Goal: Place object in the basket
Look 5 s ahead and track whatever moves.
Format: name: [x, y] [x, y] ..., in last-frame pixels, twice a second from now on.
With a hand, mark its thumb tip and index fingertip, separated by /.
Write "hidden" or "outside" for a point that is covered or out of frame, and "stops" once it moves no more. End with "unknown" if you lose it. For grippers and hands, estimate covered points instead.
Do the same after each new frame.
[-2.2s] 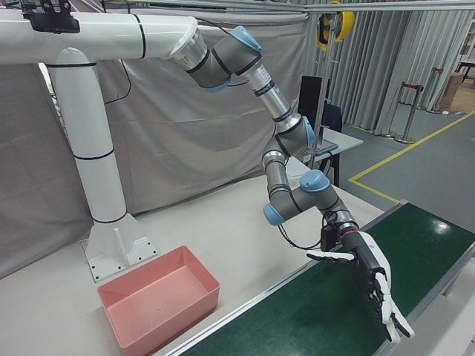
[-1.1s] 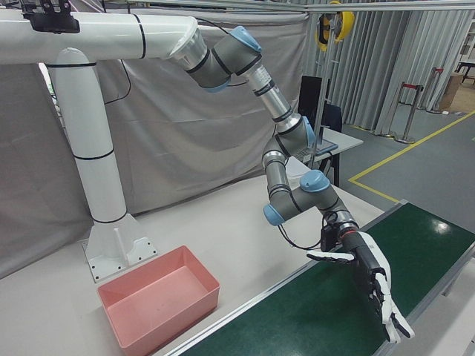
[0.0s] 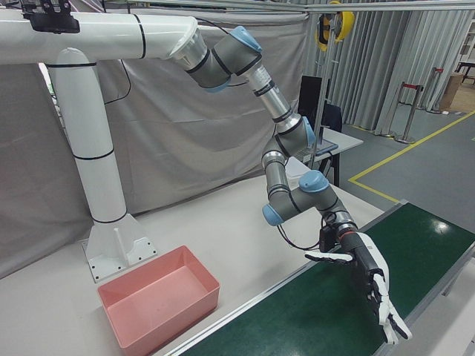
orange drink bottle with yellow cap: hidden [177, 355] [181, 354] [187, 353] [191, 352] [195, 351] [199, 351] [203, 350] [207, 349] [211, 348] [215, 348]
five-fingered robot hand: [305, 254]/[409, 337] [304, 254]/[408, 338] [305, 254]/[409, 338] [305, 254]/[410, 337] [305, 254]/[410, 337] [296, 258]/[397, 341] [284, 264]/[377, 347] [271, 270]/[357, 354] [258, 269]/[338, 355] [245, 266]/[320, 355] [239, 272]/[308, 355]

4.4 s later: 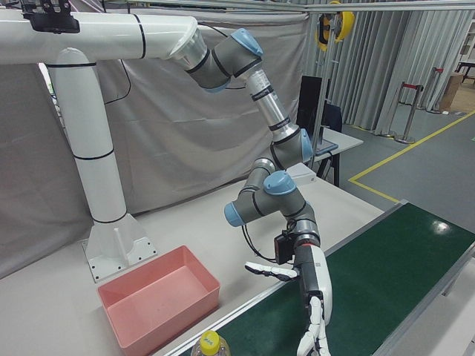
orange drink bottle with yellow cap: [211, 349] [215, 348] [218, 347] [223, 346] [226, 345] [230, 344] [234, 343] [235, 342] [236, 341] [226, 322] [215, 302]
five-fingered robot hand: [246, 266]/[322, 355] [240, 271]/[310, 355] [234, 278]/[300, 355] [229, 291]/[295, 355] [223, 299]/[287, 355] [215, 301]/[274, 355] [207, 304]/[261, 355] [204, 310]/[254, 355] [201, 316]/[249, 355] [195, 303]/[230, 338] [189, 287]/[211, 318]

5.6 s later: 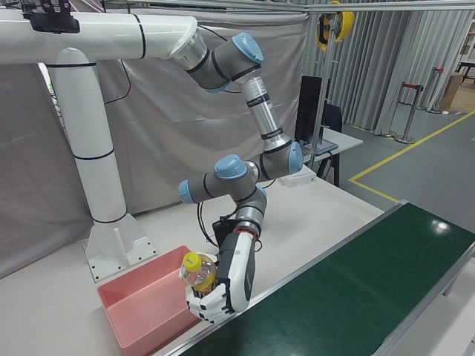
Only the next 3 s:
orange drink bottle with yellow cap: [203, 279] [184, 275] [166, 271] [162, 270] [173, 272] [184, 274] [190, 274]
five-fingered robot hand: [182, 269]/[189, 295] [170, 261]/[169, 290] [158, 253]/[150, 284] [153, 240]/[141, 278] [154, 221]/[143, 270] [155, 202]/[146, 263] [156, 195]/[148, 260]

